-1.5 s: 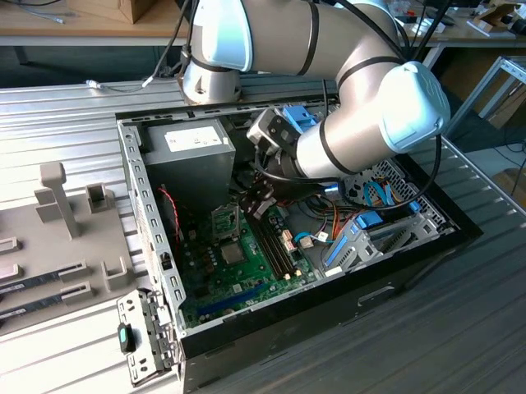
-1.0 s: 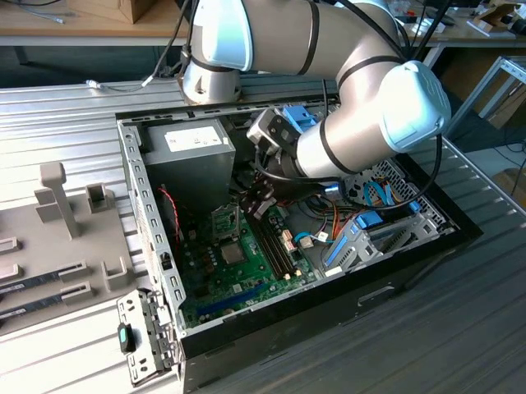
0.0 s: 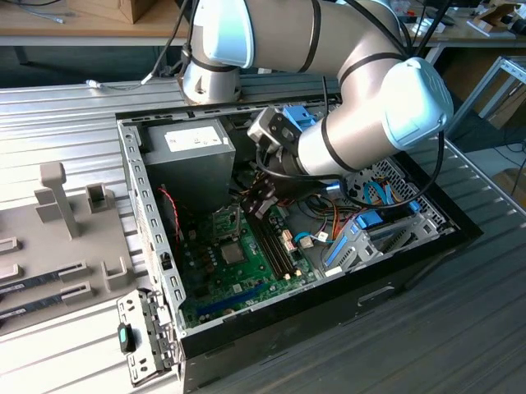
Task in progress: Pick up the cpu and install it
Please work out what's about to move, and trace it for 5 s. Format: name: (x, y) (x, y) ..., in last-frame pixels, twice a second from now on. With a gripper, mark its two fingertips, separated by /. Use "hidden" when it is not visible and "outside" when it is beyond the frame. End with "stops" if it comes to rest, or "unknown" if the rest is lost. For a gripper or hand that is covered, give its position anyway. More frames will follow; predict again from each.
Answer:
metal CPU socket cover: (226, 223) (226, 223) (226, 223) (226, 223) (225, 222) (226, 225) (227, 227) (228, 230) (230, 244) (232, 254) (232, 254)
gripper: (241, 204)/(241, 204) (241, 204)/(241, 204) (242, 202)/(242, 202) (242, 200)/(242, 200) (243, 201)/(243, 201) (245, 205)/(245, 205) (247, 209)/(247, 210) (248, 212)/(248, 213) (251, 218)/(251, 218) (252, 220)/(252, 220) (255, 219)/(255, 219)

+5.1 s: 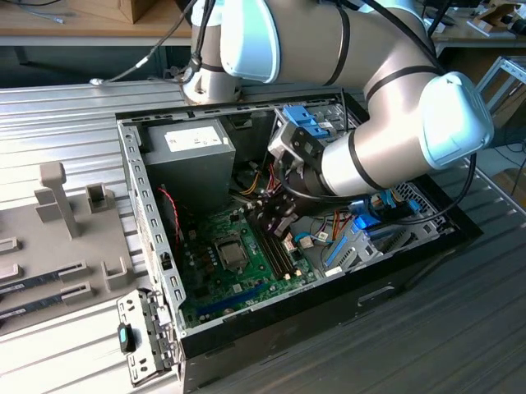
gripper: (255, 219)/(255, 219) (250, 210)/(250, 210) (244, 200)/(244, 200) (241, 195)/(241, 196) (240, 197)/(240, 197) (241, 204)/(240, 204) (241, 202)/(241, 203) (242, 203)/(242, 203) (245, 211)/(245, 212) stops

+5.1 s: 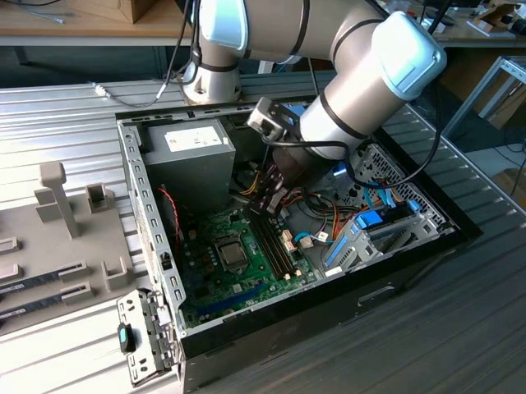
gripper: (248, 213)/(248, 213) (246, 213)/(246, 213) (246, 214)/(246, 215) (248, 219)/(248, 219) (251, 225)/(251, 225) (253, 232)/(253, 232) (255, 238)/(255, 238) (258, 243)/(258, 243) (259, 237)/(259, 237) (260, 232)/(260, 233) (257, 225)/(257, 225)

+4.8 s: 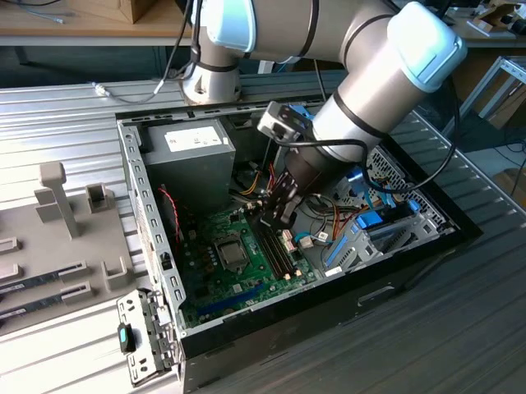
gripper: (259, 227)/(259, 228) (254, 221)/(254, 221) (247, 211)/(246, 211) (247, 210)/(247, 211) (255, 207)/(255, 207) (251, 200)/(251, 200) (245, 199)/(245, 199) (240, 200)/(240, 200) (239, 202)/(239, 203) (240, 206)/(240, 206) (242, 211)/(242, 211)

